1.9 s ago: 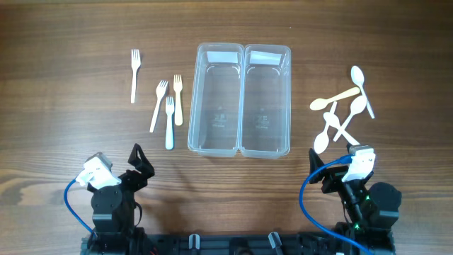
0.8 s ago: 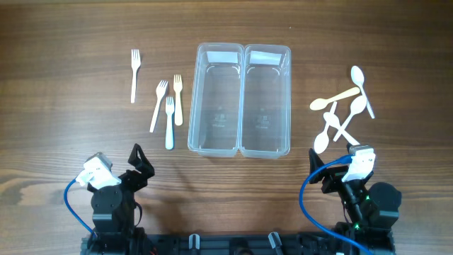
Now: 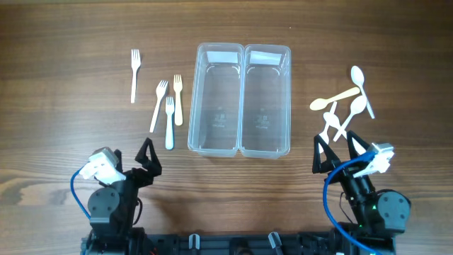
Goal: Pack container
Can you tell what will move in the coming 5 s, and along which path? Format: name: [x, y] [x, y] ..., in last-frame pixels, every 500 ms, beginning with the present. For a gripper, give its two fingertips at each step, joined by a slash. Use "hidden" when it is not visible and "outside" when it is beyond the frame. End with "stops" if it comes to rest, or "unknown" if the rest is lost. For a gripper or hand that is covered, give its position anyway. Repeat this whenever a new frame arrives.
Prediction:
white plastic spoon: [350, 118] [350, 118] [350, 118] [350, 118] [350, 118] [352, 119] [350, 108] [318, 74] [257, 101] [254, 113] [254, 113]
robot's left gripper: [120, 151]/[149, 140] [112, 124]/[147, 111] [119, 118]/[154, 107] stops
robot's right gripper: [317, 137]/[347, 132] [325, 102]/[357, 110] [338, 88]/[371, 100] [329, 111]/[361, 117] [344, 118]/[361, 128] [348, 119]/[356, 125] [357, 112]/[357, 112] [304, 73]/[305, 73] [256, 100]/[264, 99] [332, 66]/[349, 69] [336, 104]/[353, 107]

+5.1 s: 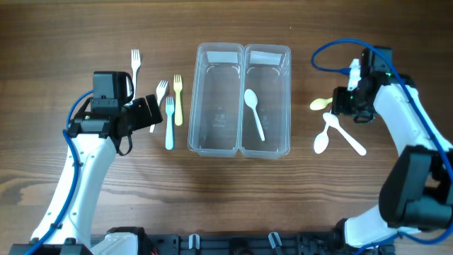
wide-handled white spoon: [345, 133] [345, 133] [345, 133] [345, 133] [346, 132] [353, 128] [351, 127] [350, 127] [350, 127] [349, 123] [342, 103]
robot's right gripper: [333, 108]/[351, 110] [327, 103]/[347, 109] [326, 122]/[346, 116] [341, 128]/[359, 126] [341, 129]/[357, 127] [351, 127]/[354, 127] [356, 104]/[356, 104] [338, 88]/[345, 90] [344, 112]/[359, 118] [348, 122]/[352, 124] [347, 120]/[348, 121]

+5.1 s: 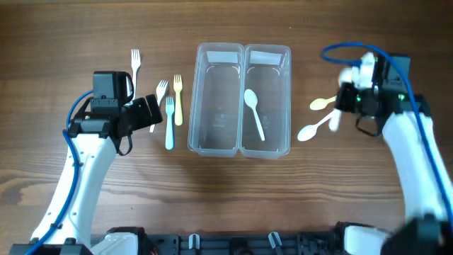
wide-handled white spoon: [340, 99] [274, 103] [262, 122] [260, 127] stops
white plastic spoon: [319, 124] [319, 124] [319, 124] [319, 124] [319, 124] [319, 124] [312, 115] [304, 104] [290, 98] [264, 107] [265, 111]
robot's right gripper: [341, 100]/[342, 101] [265, 96]/[267, 96] [271, 77]/[285, 75] [321, 86]/[335, 93] [311, 110]/[321, 117] [322, 118]/[331, 125] [327, 122]/[331, 124] [336, 109]/[337, 110] [282, 88]/[283, 88] [259, 88]/[273, 88] [332, 70]/[351, 78]

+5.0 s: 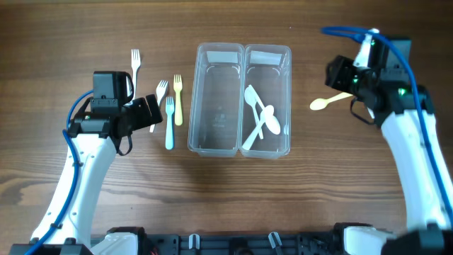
robot's right gripper: [330, 69]/[349, 76] [368, 75]/[387, 82] [346, 83]/[370, 104] [342, 85]/[354, 103] [327, 104]/[338, 120] [329, 98]/[339, 113] [329, 97]/[337, 113] [331, 109]/[338, 118] [325, 94]/[333, 102] [324, 95]/[330, 106] [330, 104]/[338, 114]

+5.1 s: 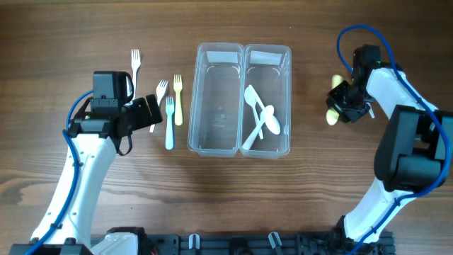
white plastic spoon: [265, 111] [265, 111] [265, 111] [265, 111] [265, 111] [271, 110] [276, 108] stops
yellow plastic spoon: [335, 100] [342, 107] [317, 100] [288, 91] [261, 89] [257, 104] [258, 109] stops
white plastic spoon: [362, 91] hidden hidden hidden [380, 86] hidden hidden [380, 86] [379, 87] [377, 88] [374, 91]
robot's right gripper: [332, 109]/[339, 117] [335, 113]/[338, 114] [337, 100]/[337, 100] [318, 80]/[319, 80] [258, 97]/[258, 97] [267, 79]/[294, 81] [381, 53]/[410, 58] [384, 73]/[408, 70] [370, 84]/[390, 81] [367, 92]/[381, 92] [372, 99]/[372, 100]

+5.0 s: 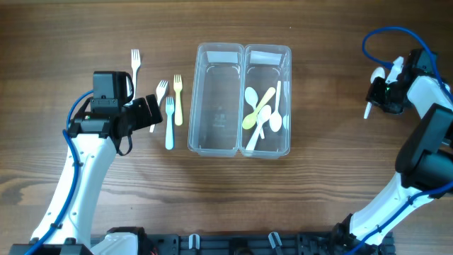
white plastic spoon: [374, 91] [357, 78] [305, 78] [257, 111] [250, 121] stops
white plastic fork: [159, 105] [159, 105] [159, 105] [159, 105] [159, 105] [159, 105] [159, 105] [159, 105] [153, 109] [172, 115] [196, 120]
robot's left gripper: [121, 119]/[155, 109] [121, 119]/[155, 109] [121, 119]/[155, 109] [121, 119]/[155, 109] [127, 118]/[160, 107] [132, 106]/[163, 98] [141, 92]/[165, 97] [144, 99]/[163, 104] [154, 104]/[154, 104] [169, 76]/[169, 76] [213, 99]/[213, 99]
robot's right gripper: [372, 99]/[372, 100] [361, 96]/[362, 96] [297, 80]/[298, 80] [263, 101]/[275, 102] [333, 68]/[361, 81] [349, 79]/[374, 96] [347, 89]/[370, 104] [347, 93]/[369, 108] stops

